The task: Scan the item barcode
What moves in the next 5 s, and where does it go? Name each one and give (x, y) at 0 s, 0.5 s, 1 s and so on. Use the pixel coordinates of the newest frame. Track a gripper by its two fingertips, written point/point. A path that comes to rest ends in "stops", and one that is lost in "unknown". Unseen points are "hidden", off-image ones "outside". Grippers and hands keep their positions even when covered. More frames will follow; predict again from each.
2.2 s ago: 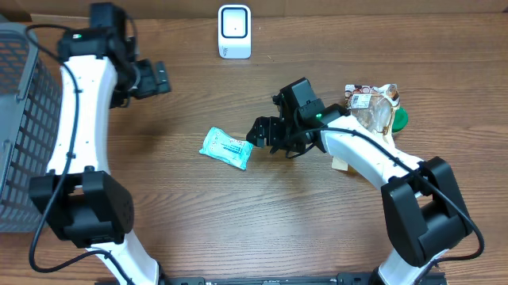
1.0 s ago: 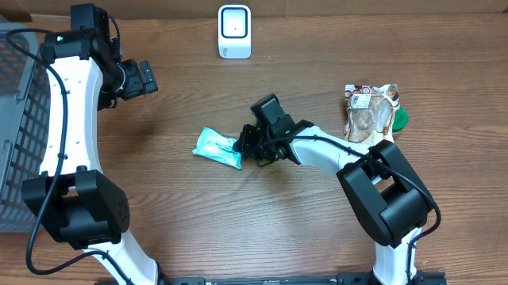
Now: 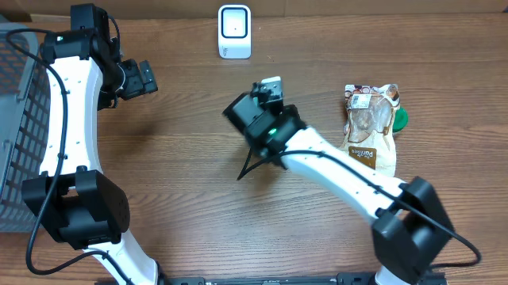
teal wipes packet: hidden hidden (266, 136) (264, 136) (264, 136) (264, 133) (230, 162) (229, 168) (229, 167) (235, 157) (236, 153)
robot's right gripper: (291, 114)/(291, 114) (296, 117)/(296, 117) (246, 168)/(263, 150) (266, 125)/(278, 122) (290, 122)/(294, 123) (281, 118)/(288, 119) (228, 151)/(243, 144) (231, 151)/(238, 148) (228, 189)/(228, 189) (257, 169)/(258, 169) (258, 166)/(269, 164)

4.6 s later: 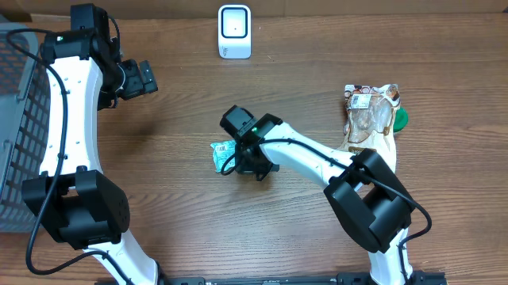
teal wipes packet: (237, 154) (236, 153) (232, 153) (228, 153) (232, 143) (242, 126) (252, 108) (264, 60) (275, 16) hidden hidden
robot's right gripper: (261, 165)/(262, 165) (255, 162)/(274, 158) (256, 148)/(275, 145) (249, 152)/(262, 150) (247, 154)/(247, 154) (259, 138)/(259, 138) (277, 113)/(277, 113) (288, 120)/(288, 120) (292, 9)/(292, 9) outside outside

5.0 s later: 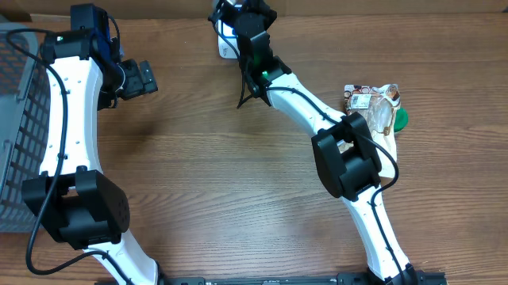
teal wipes packet: hidden hidden hidden (245, 21) (270, 76) (295, 132) (309, 166) stops
robot's right gripper: outside outside (256, 4)/(256, 4) (248, 3)/(248, 3) (312, 110)/(312, 110) (372, 134)/(397, 138) (369, 127)/(410, 136) (329, 147)/(380, 138) (359, 177)/(414, 166) (375, 125)/(432, 124) (360, 139)/(406, 130)

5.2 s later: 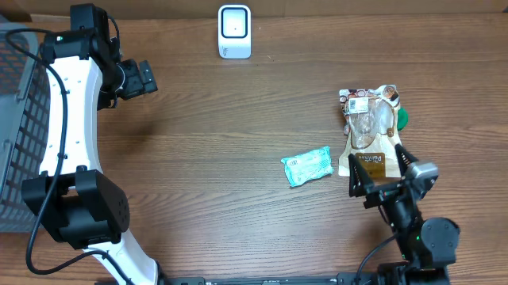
robot's left gripper: (113, 103)/(151, 89) (113, 103)/(151, 89) (113, 103)/(151, 89) (113, 103)/(151, 89) (113, 103)/(152, 89) (122, 87)/(173, 79) (97, 130)/(148, 123) (124, 149)/(171, 153) (141, 163)/(184, 171) stops
robot's right gripper: (354, 157)/(397, 147) (347, 165)/(387, 155) stops

